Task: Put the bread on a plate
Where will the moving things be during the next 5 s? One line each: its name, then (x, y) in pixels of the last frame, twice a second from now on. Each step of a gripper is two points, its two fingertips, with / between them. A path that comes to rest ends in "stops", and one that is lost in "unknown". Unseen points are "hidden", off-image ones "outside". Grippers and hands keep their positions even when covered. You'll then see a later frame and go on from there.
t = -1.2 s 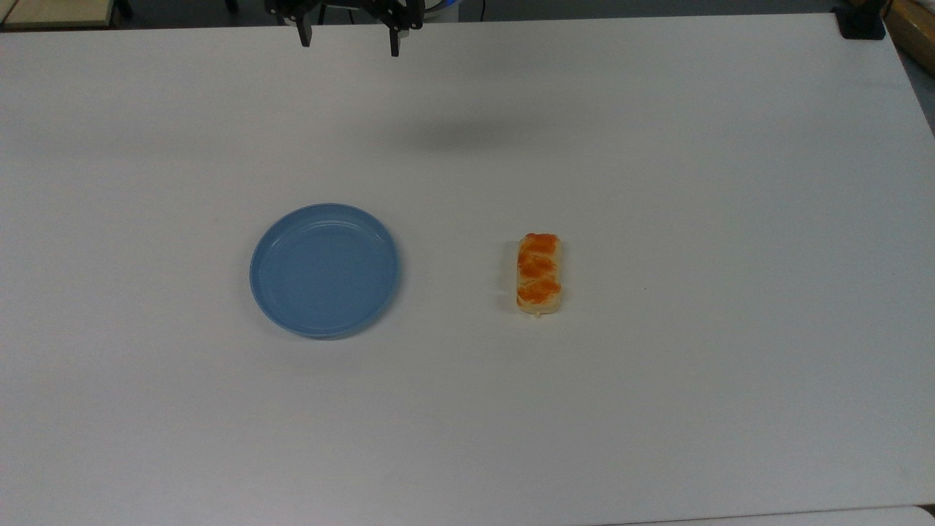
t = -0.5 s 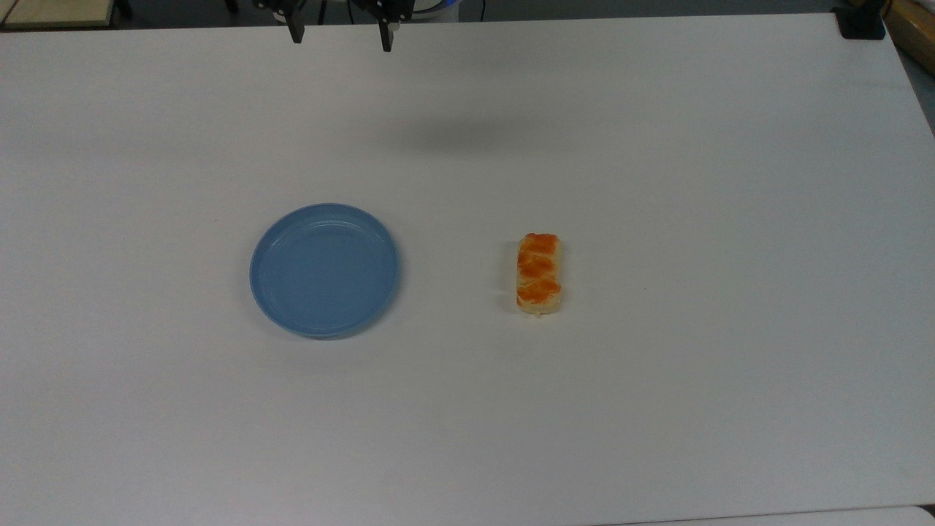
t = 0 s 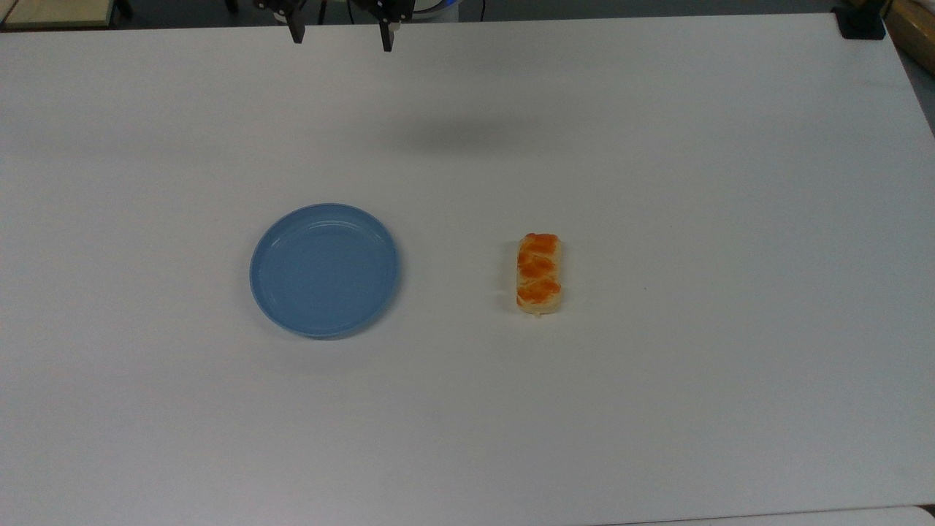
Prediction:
golden braided bread: (539, 273) (539, 273) (539, 273) (539, 273) (539, 273) (539, 273) (539, 275) (461, 268) (358, 259) (311, 258) (319, 268)
black two-finger gripper: (297, 42)/(387, 51) (335, 67)/(423, 72) (421, 150)/(502, 156) (491, 208)/(567, 216) (505, 259)/(574, 267) (512, 271)/(573, 277) (526, 273)/(553, 276) (447, 264)/(474, 268) (344, 254)/(372, 259) (296, 252)/(324, 259) (304, 262)/(334, 270)

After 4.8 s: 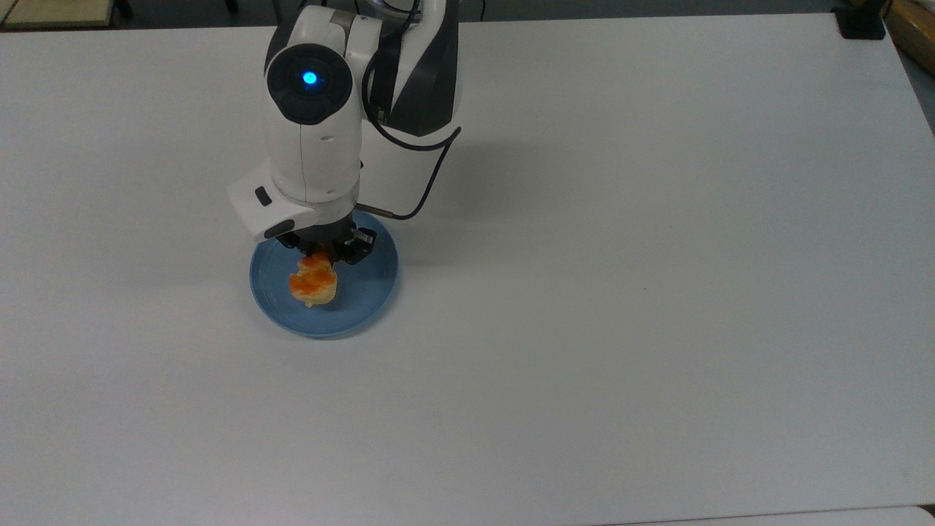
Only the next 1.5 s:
black two-finger gripper: (302, 257)/(330, 264) (305, 270)/(339, 279) (286, 253)/(350, 269) (275, 159)/(354, 177)

